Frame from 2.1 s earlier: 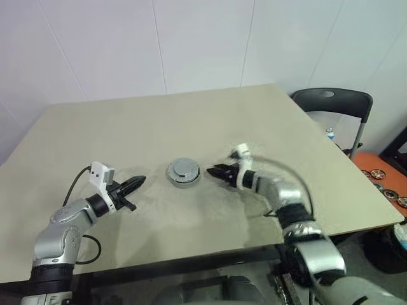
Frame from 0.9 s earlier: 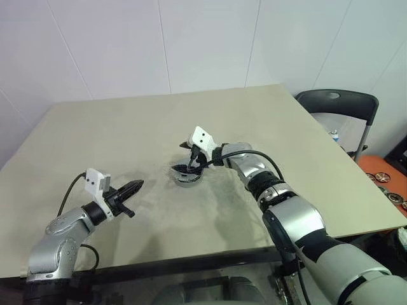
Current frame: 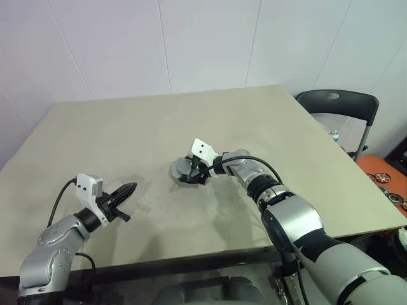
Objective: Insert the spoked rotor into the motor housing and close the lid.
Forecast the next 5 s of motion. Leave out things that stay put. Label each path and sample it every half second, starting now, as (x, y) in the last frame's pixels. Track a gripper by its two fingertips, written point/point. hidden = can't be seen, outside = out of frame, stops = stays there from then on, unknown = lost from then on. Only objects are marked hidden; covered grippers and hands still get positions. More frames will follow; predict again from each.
gray round lid: (186, 170) (185, 170) (183, 170) (182, 170) (184, 170) (183, 170) (186, 174) (187, 181) (183, 177) (183, 179) (184, 182)
gray motor housing: (186, 175) (184, 175) (183, 175) (182, 175) (184, 176) (183, 176) (186, 180) (187, 187) stops
right gripper: (177, 179)/(184, 158) (176, 180)/(184, 159) (175, 180)/(185, 159) (176, 179)/(186, 159) (178, 177)/(189, 158) (178, 177)/(188, 160) (182, 181)/(189, 164) (185, 187)/(189, 170) (181, 184)/(186, 167) (182, 186)/(186, 168) (183, 190)/(185, 170)

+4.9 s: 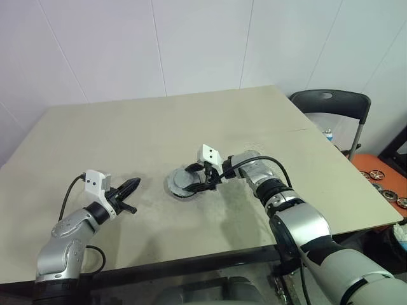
gray round lid: (183, 181) (185, 183) (188, 184) (191, 184) (193, 184) (192, 184) (192, 184) (192, 184) (193, 184) (194, 184) (197, 184)
gray motor housing: (186, 188) (186, 188) (187, 188) (190, 189) (191, 189) (191, 189) (191, 189) (191, 189) (192, 189) (193, 189) (196, 189)
left gripper: (141, 178)/(139, 181) (141, 178)/(139, 182) (142, 176)/(140, 180) (145, 175)/(143, 179) (163, 161)/(161, 164) (184, 170)/(182, 173) (193, 177)/(191, 179) (195, 180)/(192, 182) (196, 182)/(194, 185) stops
right gripper: (182, 189)/(184, 170) (185, 191)/(186, 172) (186, 192)/(189, 173) (189, 191)/(192, 173) (191, 192)/(193, 173) (191, 192)/(193, 173) (191, 192)/(193, 173) (191, 191)/(193, 173) (191, 191)/(194, 173) (192, 191)/(194, 173) (194, 191)/(199, 173)

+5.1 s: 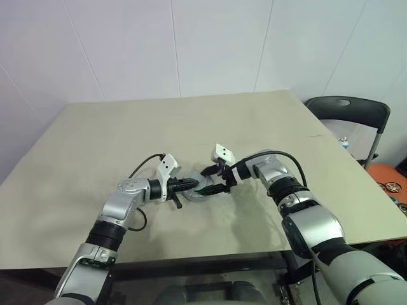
gray round lid: (197, 184) (195, 184) (193, 183) (191, 183) (188, 184) (184, 184) (181, 184) (179, 184) stops
gray motor housing: (196, 189) (195, 189) (193, 189) (191, 189) (188, 190) (184, 190) (181, 190) (179, 190) stops
left gripper: (199, 182)/(196, 184) (196, 182)/(194, 185) (194, 182)/(191, 185) (191, 182)/(188, 185) (189, 182)/(186, 184) (186, 181)/(184, 184) (183, 181)/(180, 184) (176, 182)/(173, 185) (168, 182)/(166, 185) (166, 184)/(164, 187) (165, 187)/(163, 189)
right gripper: (195, 191)/(200, 173) (196, 193)/(201, 183) (198, 196)/(201, 193) (196, 192)/(202, 194) (191, 189)/(200, 192) (185, 186)/(198, 191) (181, 184)/(196, 190) (179, 184)/(194, 191) stops

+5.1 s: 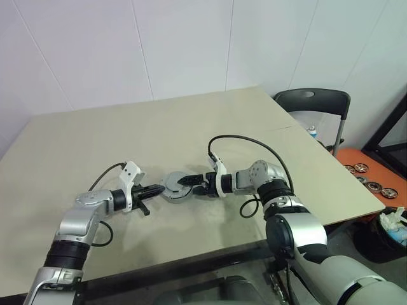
gray round lid: (177, 184) (177, 183) (177, 182) (179, 179) (178, 178) (184, 177) (192, 177) (208, 176) (213, 175) (205, 173) (205, 173)
gray motor housing: (177, 191) (176, 189) (176, 188) (179, 186) (177, 184) (183, 184) (191, 183) (207, 181) (212, 180) (205, 179) (204, 179)
left gripper: (165, 187)/(163, 190) (165, 185)/(162, 188) (164, 183)/(162, 186) (163, 186)/(160, 188) (154, 179)/(152, 181) (148, 178)/(146, 181) (146, 179)/(144, 182) (148, 181)/(145, 184) (150, 182)/(148, 185) stops
right gripper: (177, 182)/(191, 191) (172, 180)/(186, 190) (166, 179)/(181, 189) (172, 177)/(182, 189) (173, 176)/(182, 189) (179, 176)/(188, 189) (185, 177)/(196, 188) (210, 177)/(220, 184) (225, 164)/(234, 162) (199, 153)/(210, 140) (188, 165)/(195, 146)

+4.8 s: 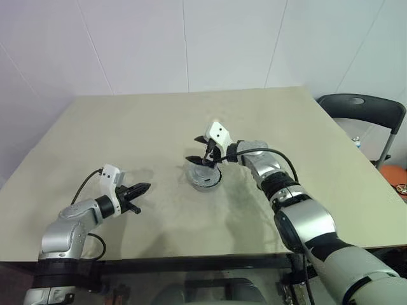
gray round lid: (205, 173) (204, 173) (203, 174) (206, 172) (210, 170) (213, 169) (211, 171) (210, 173) (211, 175) stops
gray motor housing: (204, 179) (203, 179) (203, 179) (206, 178) (209, 176) (211, 175) (210, 176) (210, 179) stops
left gripper: (151, 184)/(148, 187) (150, 185)/(148, 188) (150, 185)/(148, 188) (150, 185)/(148, 188) (151, 184)/(148, 188) (151, 184)/(148, 187) (150, 183)/(148, 186) (150, 184)/(148, 187) (150, 184)/(148, 187) (158, 173)/(156, 176) (166, 162)/(164, 165)
right gripper: (185, 158)/(194, 139) (193, 175)/(198, 157) (196, 179)/(201, 161) (199, 176)/(205, 161) (201, 173)/(209, 160) (203, 171)/(212, 159) (202, 174)/(209, 161) (202, 177)/(208, 162) (203, 180)/(207, 164) stops

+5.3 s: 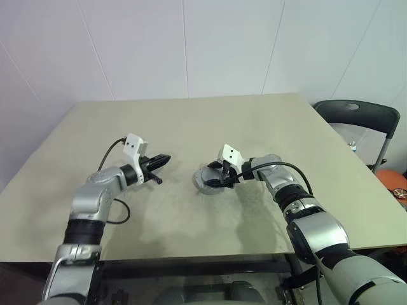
left gripper: (170, 156)/(169, 159) (190, 159)/(188, 161) (209, 166)/(207, 169) (216, 170)/(214, 173) (216, 171)/(213, 173) (215, 171)/(212, 174) (214, 170)/(212, 173) stops
right gripper: (203, 183)/(207, 166) (204, 183)/(208, 166) (205, 184)/(210, 166) (206, 184)/(211, 166) (206, 184)/(212, 167) (208, 182)/(216, 166) (218, 172)/(229, 161) (221, 174)/(226, 176) (217, 188)/(223, 189) (213, 187)/(219, 190) (204, 189)/(214, 197)

